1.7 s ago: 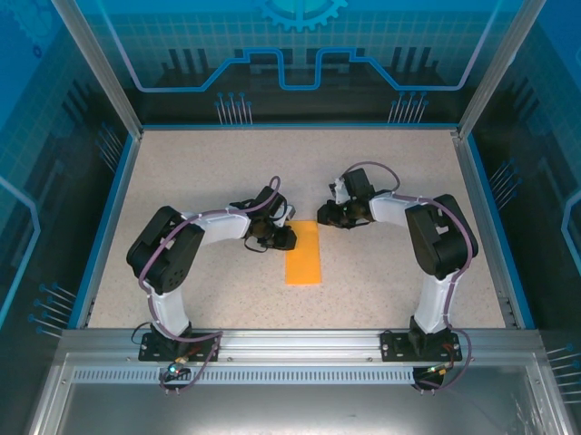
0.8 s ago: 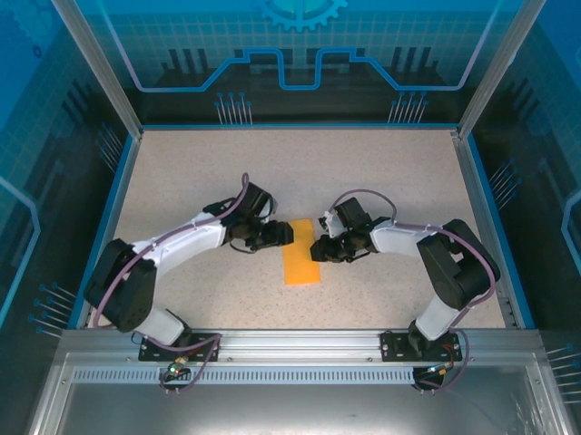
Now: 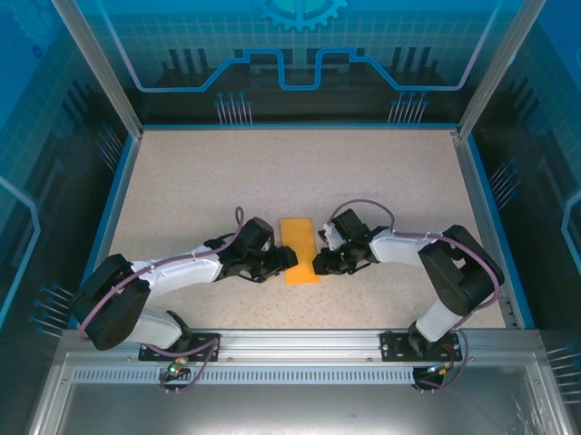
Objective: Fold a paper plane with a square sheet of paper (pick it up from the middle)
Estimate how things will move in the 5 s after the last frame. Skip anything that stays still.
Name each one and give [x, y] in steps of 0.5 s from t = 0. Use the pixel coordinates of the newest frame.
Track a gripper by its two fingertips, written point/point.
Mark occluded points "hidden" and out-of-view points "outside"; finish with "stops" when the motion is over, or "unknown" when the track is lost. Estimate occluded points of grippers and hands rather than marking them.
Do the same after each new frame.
robot's left gripper: [278, 273]/[295, 264] [280, 273]/[296, 264] [281, 268]/[297, 263] [289, 262]/[298, 260] [291, 262]/[293, 261] [292, 260]/[292, 260] [291, 261]/[292, 261] [291, 261]/[292, 260] [289, 260]/[291, 259] [288, 260]/[293, 258] [279, 258]/[293, 252]
robot's right gripper: [315, 271]/[319, 271] [315, 272]/[319, 271] [315, 271]/[319, 271] [315, 271]/[319, 271] [316, 271]/[319, 271] [315, 267]/[321, 266] [301, 280]/[310, 271] [291, 284]/[299, 272] [289, 276]/[292, 271] [292, 269]/[292, 269] [294, 261]/[294, 261]

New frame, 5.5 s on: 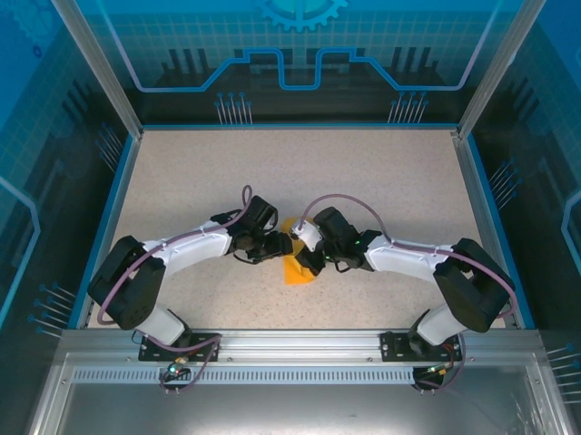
robot's left gripper: [272, 256]/[288, 252] [277, 249]/[292, 246] [288, 238]/[300, 237] [290, 235]/[300, 234] [290, 238]/[299, 237] stops
robot's right gripper: [297, 257]/[297, 257] [303, 267]/[303, 267] [304, 266]/[304, 266] [305, 262]/[305, 262] [307, 261]/[307, 261] [304, 256]/[304, 256] [308, 254]/[308, 254] [310, 253]/[310, 253] stops

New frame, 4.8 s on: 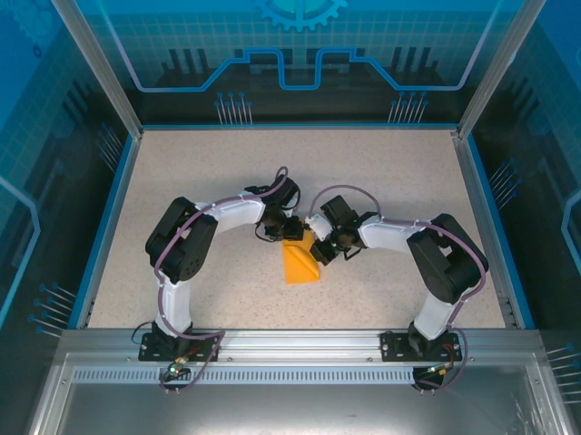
robot's left gripper: [290, 239]/[298, 239] [290, 239]/[298, 239] [290, 238]/[298, 238] [291, 229]/[300, 228] [295, 237]/[301, 236] [298, 244]/[303, 242] [296, 251]/[301, 250] [291, 255]/[297, 254] stops
robot's right gripper: [314, 254]/[314, 254] [316, 254]/[316, 254] [316, 254]/[316, 254] [316, 254]/[316, 254] [316, 254]/[316, 254] [316, 254]/[316, 254] [315, 254]/[315, 254] [315, 254]/[315, 254] [315, 254]/[316, 253] [312, 255]/[316, 252] [307, 272]/[309, 271]

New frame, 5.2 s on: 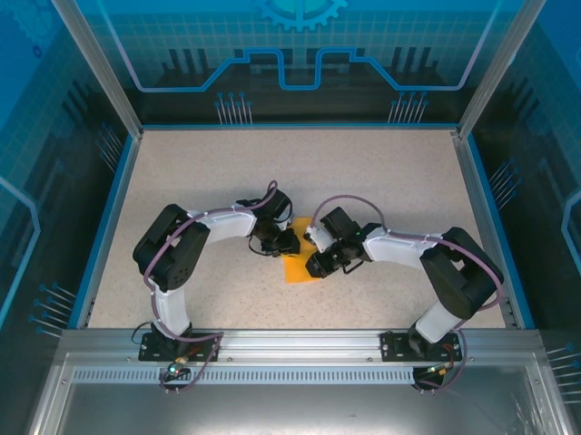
robot's left gripper: [291, 255]/[296, 255] [291, 255]/[296, 254] [291, 254]/[296, 254] [288, 241]/[293, 240] [297, 259]/[302, 258] [299, 261]/[303, 260] [298, 261]/[302, 259] [292, 255]/[296, 253] [291, 254]/[295, 253] stops
robot's right gripper: [309, 272]/[310, 271] [311, 272]/[313, 271] [312, 274]/[313, 273] [312, 276]/[314, 275] [313, 276]/[314, 275] [313, 276]/[314, 276] [316, 279]/[317, 278] [316, 279]/[317, 279] [319, 282]/[320, 282] [310, 265]/[311, 264] [308, 273]/[309, 273]

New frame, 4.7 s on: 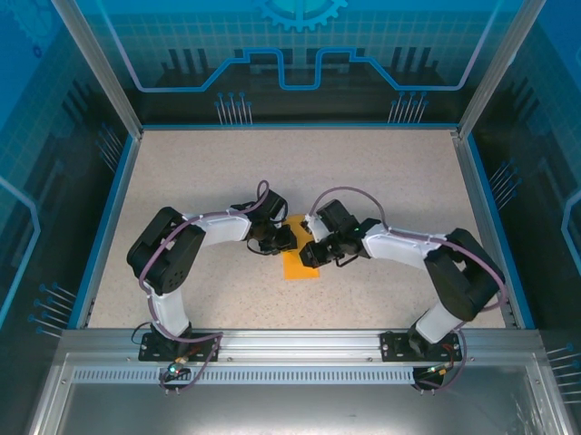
robot's left gripper: [289, 250]/[293, 249] [289, 250]/[293, 248] [288, 249]/[293, 248] [286, 247]/[291, 246] [286, 247]/[291, 246] [284, 246]/[290, 244] [274, 230]/[283, 227] [256, 234]/[272, 229] [240, 242]/[259, 236] stops
robot's right gripper: [302, 260]/[303, 260] [310, 274]/[311, 274] [314, 277]/[315, 277] [314, 271]/[315, 271] [304, 267]/[305, 267] [310, 271]/[311, 271] [312, 272]/[315, 271] [296, 265]/[306, 258] [301, 263]/[312, 255] [305, 259]/[313, 253] [307, 255]/[310, 253]

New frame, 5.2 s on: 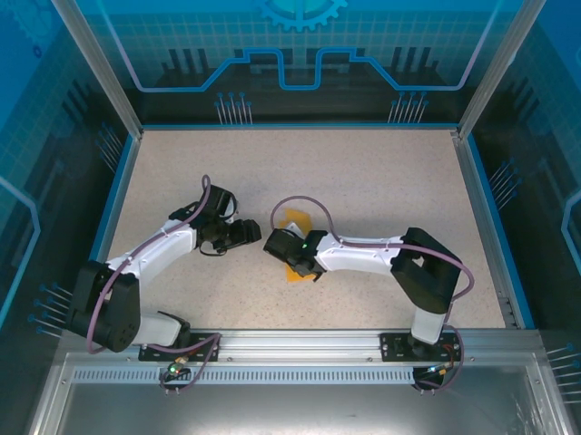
orange sheet of paper: [299, 246] [296, 238] [293, 220] [294, 211] [295, 205] [293, 197] [301, 188] [303, 185] [305, 186] [308, 188] [310, 189]
robot's left gripper: [237, 244]/[257, 237] [233, 242]/[252, 235] [237, 230]/[254, 221] [244, 230]/[257, 220] [244, 244]/[255, 236] [270, 224]/[282, 215] [285, 214]/[296, 205] [293, 206]/[300, 197] [295, 202]/[299, 197] stops
robot's right gripper: [309, 254]/[311, 252] [305, 239]/[306, 238] [311, 228]/[311, 228] [306, 221]/[306, 221] [313, 215]/[313, 215] [310, 212]/[310, 212] [306, 208]/[306, 208] [305, 204]/[305, 204] [306, 201]/[306, 201] [306, 204]/[307, 205] [312, 206]/[313, 208]

